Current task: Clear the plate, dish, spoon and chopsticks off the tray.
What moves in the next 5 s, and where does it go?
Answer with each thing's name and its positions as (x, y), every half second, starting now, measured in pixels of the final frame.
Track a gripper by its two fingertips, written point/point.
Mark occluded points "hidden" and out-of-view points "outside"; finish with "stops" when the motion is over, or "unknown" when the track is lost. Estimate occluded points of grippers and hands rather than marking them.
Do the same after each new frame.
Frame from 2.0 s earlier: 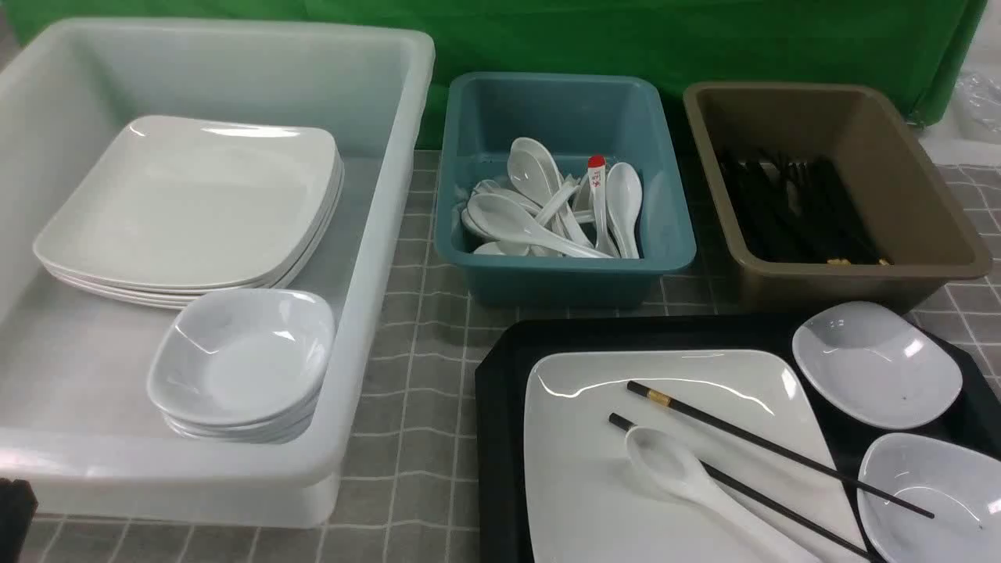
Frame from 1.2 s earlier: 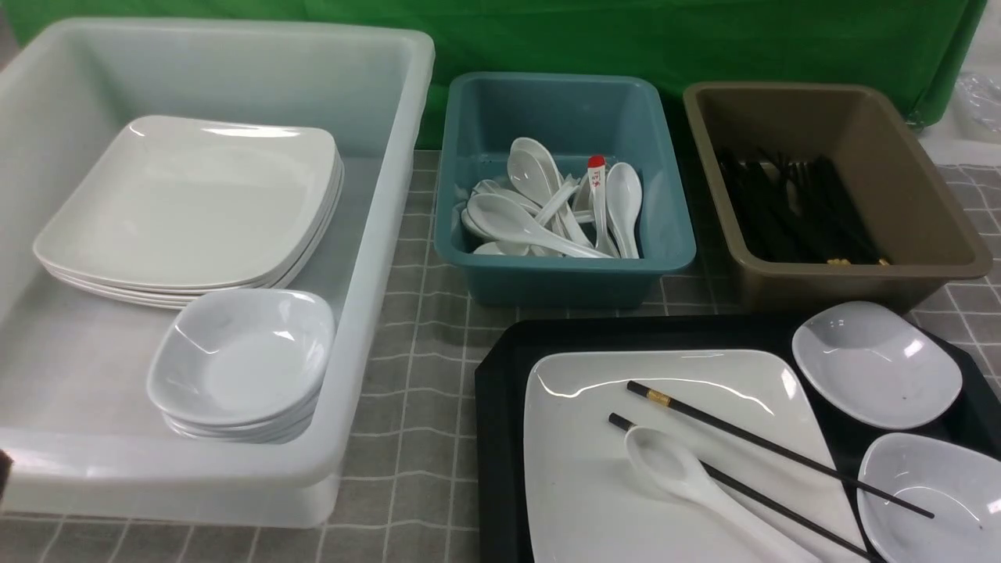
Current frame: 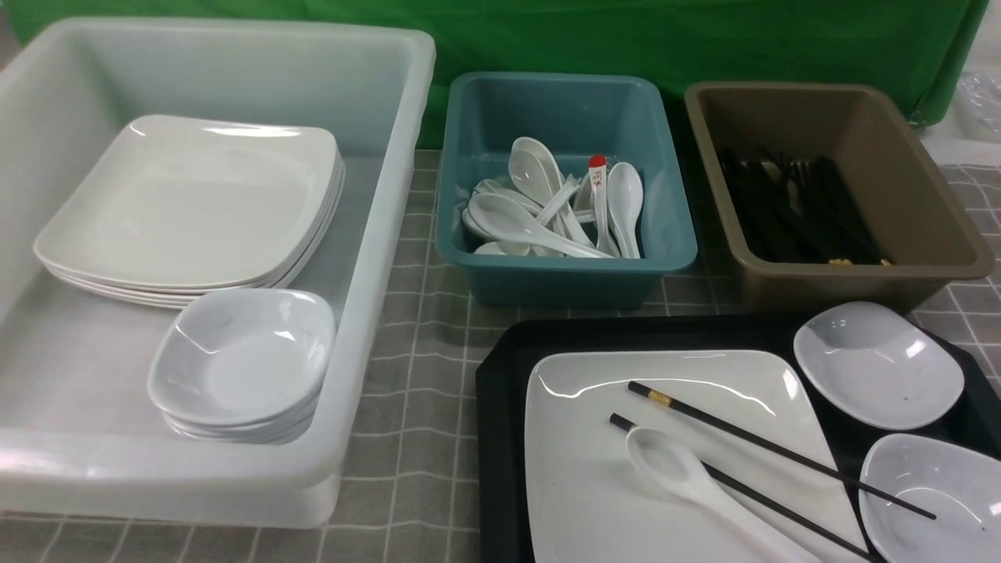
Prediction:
black chopstick with gold band: (780, 450) (780, 450) (780, 450) (780, 450) (780, 450) (777, 455) (768, 463) (751, 461) (713, 449) (710, 452) (716, 458)
black chopstick with gold band: (751, 493) (751, 493) (751, 493) (751, 493) (747, 495) (726, 500) (717, 488) (721, 481) (705, 488) (712, 486) (724, 482)
white soup spoon: (713, 494) (713, 494) (713, 494) (713, 494) (707, 499) (697, 508) (693, 506) (664, 521) (658, 513) stops
robot's left gripper: outside (255, 312)/(255, 312) (397, 496)/(397, 496) (422, 516)/(422, 516) (421, 515)/(421, 515) (429, 492)/(429, 492) (425, 490)/(425, 490) (423, 490)/(423, 490) (422, 489)/(423, 489) (424, 482)/(424, 482) (425, 478)/(426, 478)
robot's right gripper: outside (996, 389)/(999, 389) (786, 416)/(800, 403) (745, 481)/(791, 425) (729, 488)/(778, 440) (704, 492)/(752, 441) (715, 461)/(732, 443) (720, 445)/(726, 439) (688, 438)/(725, 413) (665, 450)/(717, 416) (671, 465)/(709, 440)

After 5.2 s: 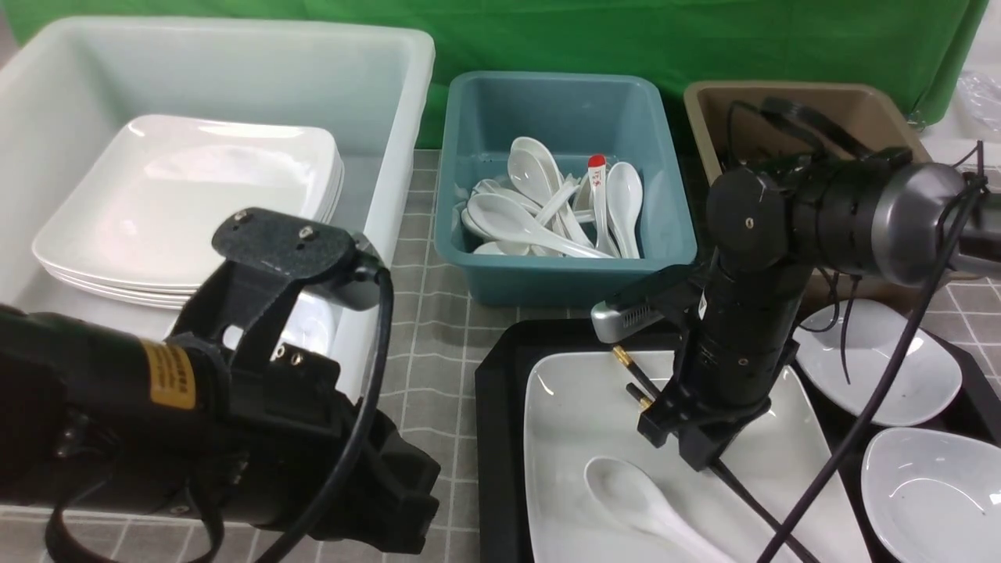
black chopstick with gold band: (718, 460) (794, 391) (851, 103) (817, 163) (804, 208) stops
black chopstick with gold band: (729, 480) (802, 404) (852, 109) (823, 170) (816, 210) stops
white soup spoon: (655, 513) (657, 515) (657, 515) (657, 515) (657, 515) (654, 526) (653, 470) (648, 170) (566, 225) (569, 235) (569, 235)
robot's left gripper: (426, 478)/(426, 478) (439, 440)/(439, 440) (475, 410)/(475, 410) (499, 393)/(499, 393) (680, 527)/(688, 551) (714, 509)/outside (715, 515)/(721, 530) (663, 75)/(676, 81) (560, 141)/(611, 161) (504, 113)/(506, 113) (409, 123)/(409, 124)
robot's right gripper: (688, 458)/(700, 450) (738, 362)/(752, 352) (836, 34)/(852, 32) (837, 145)/(879, 139) outside outside outside outside outside outside outside/(971, 549)

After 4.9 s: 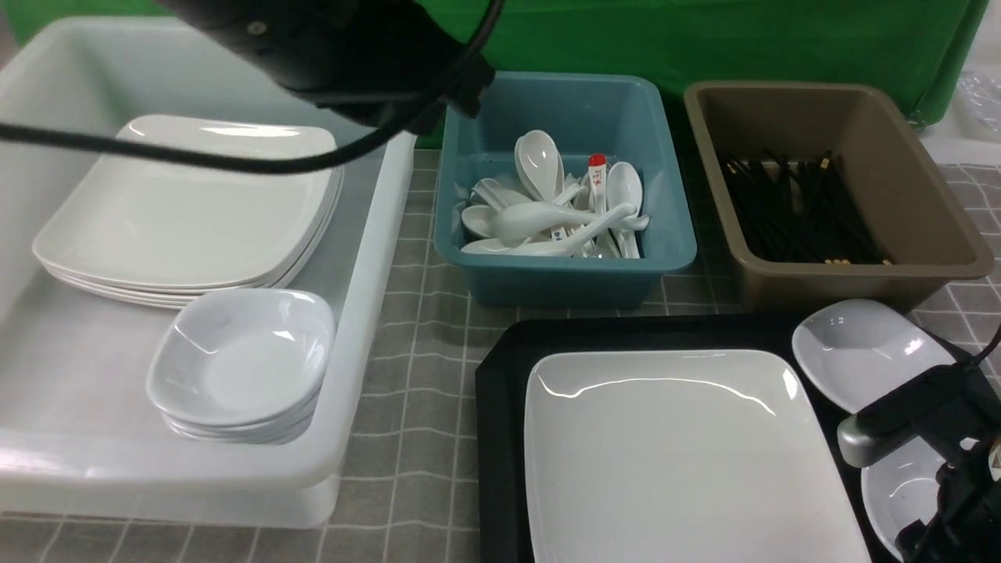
small white dish: (946, 499) (965, 486) (898, 355) (644, 223) (358, 312) (241, 349) stops
small white dish: (877, 364) (882, 364) (890, 364) (890, 364) hidden (890, 364) (890, 364) (892, 366) (905, 368) (700, 313) (325, 219)
large white square plate: (687, 472) (697, 475) (713, 480) (713, 480) (713, 480) (713, 480) (713, 480) (713, 480) (717, 479) stops
black serving tray: (754, 463) (761, 465) (773, 469) (773, 469) (773, 469) (773, 469) (773, 469) (773, 469) (776, 468) stops
robot's left gripper: (431, 112)/(432, 113) (360, 140)/(361, 140) (343, 104)/(343, 104) outside outside outside (256, 324)/(257, 324) (299, 320)/(300, 320) (299, 319)/(300, 319) (230, 279)/(231, 279) outside
robot's right gripper: outside/(978, 552) outside/(935, 546) (965, 422)/(974, 418) (466, 172)/(474, 167) (213, 298)/(224, 284) (308, 173)/(347, 135) (921, 296)/(937, 287) (874, 436)/(919, 409) (866, 419)/(884, 407) (806, 222)/(814, 217) (286, 173)/(295, 166)

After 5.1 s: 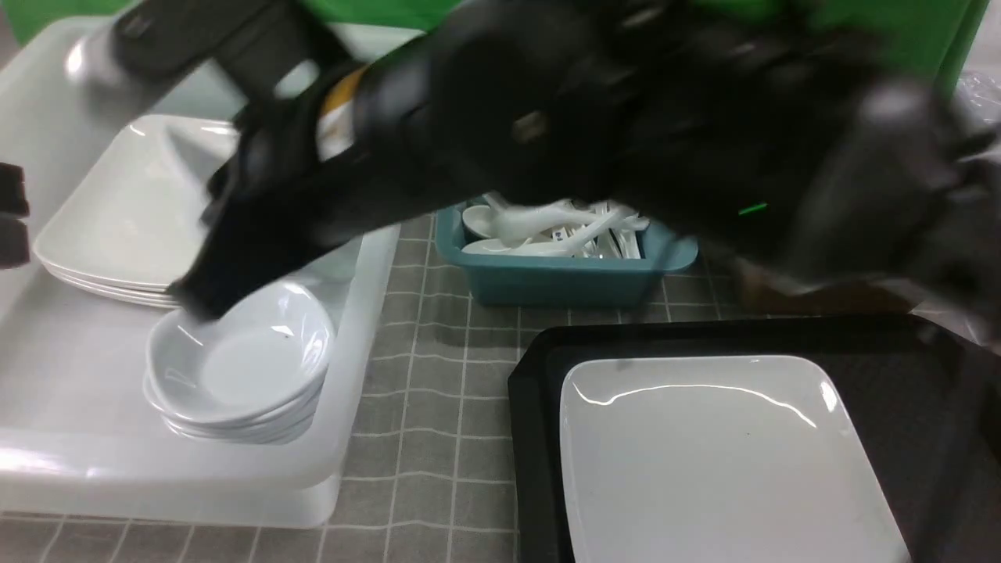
small white dish: (250, 200) (210, 349) (235, 342) stops
large white square plate: (724, 475) (724, 475) (724, 475) (719, 474) (713, 472) (729, 445) (765, 325) (601, 131) (266, 33) (181, 85) (187, 165)
robot's left gripper: (14, 239)/(15, 238) (42, 250)/(43, 250) (200, 303)/(201, 303) (252, 380)/(252, 380) (247, 374)/(248, 374) (234, 360)/(234, 361) (178, 321)/(178, 322) outside outside outside outside
robot's right gripper: (222, 215)/(231, 207) (160, 339)/(224, 280) (697, 114)/(699, 112) (841, 382)/(880, 387) (796, 401)/(830, 406) (809, 359)/(822, 359) (904, 188)/(911, 188) outside outside (315, 3)/(321, 4) (313, 41)/(343, 48)

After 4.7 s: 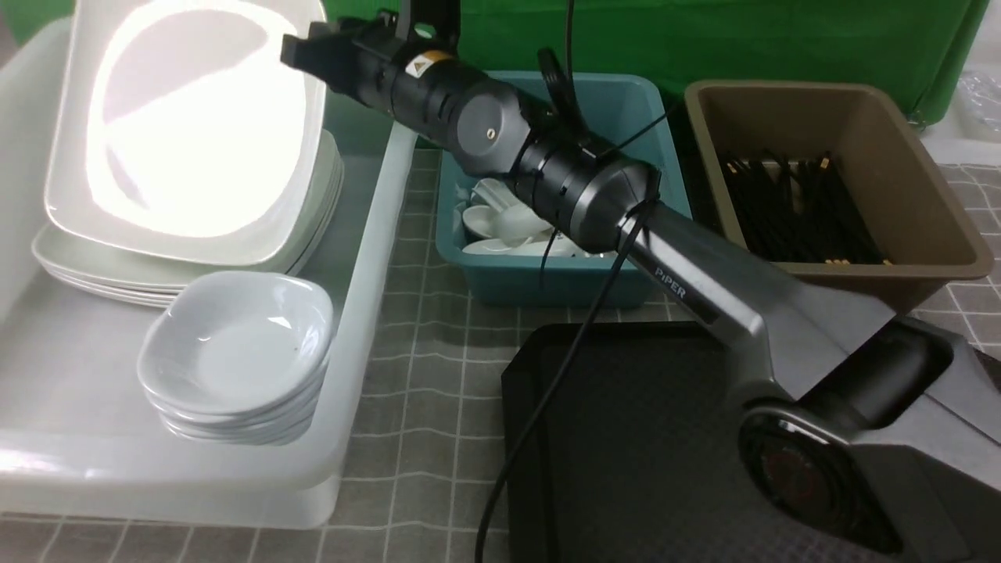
large white square plate: (188, 116) (186, 199) (177, 194) (177, 194) (177, 193) (180, 192) (188, 197) stops
robot's left gripper: outside outside outside (98, 185)/(98, 185) (166, 226)/(167, 226) (224, 270)/(225, 270) (220, 246)/(221, 246) (294, 44)/(295, 44) (151, 310)/(152, 310) (114, 373)/(114, 373) (105, 370)/(106, 370)
robot's right gripper: (320, 30)/(328, 31) (321, 34)/(352, 41) (434, 94)/(437, 93) outside (901, 65)/(905, 62) outside outside outside outside outside outside

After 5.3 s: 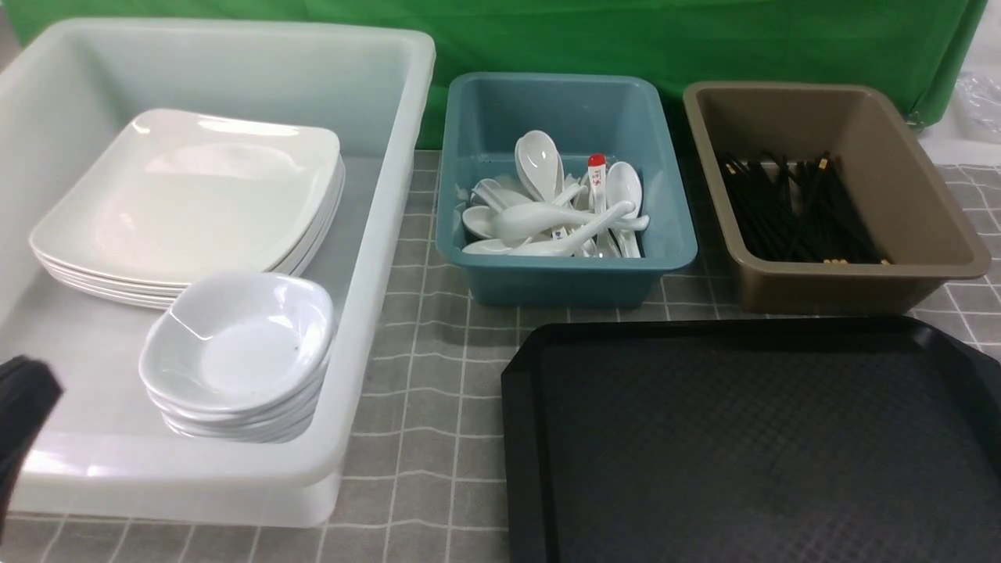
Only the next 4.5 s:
robot's left gripper: (44, 379)/(44, 379) (5, 491)/(6, 491) stops

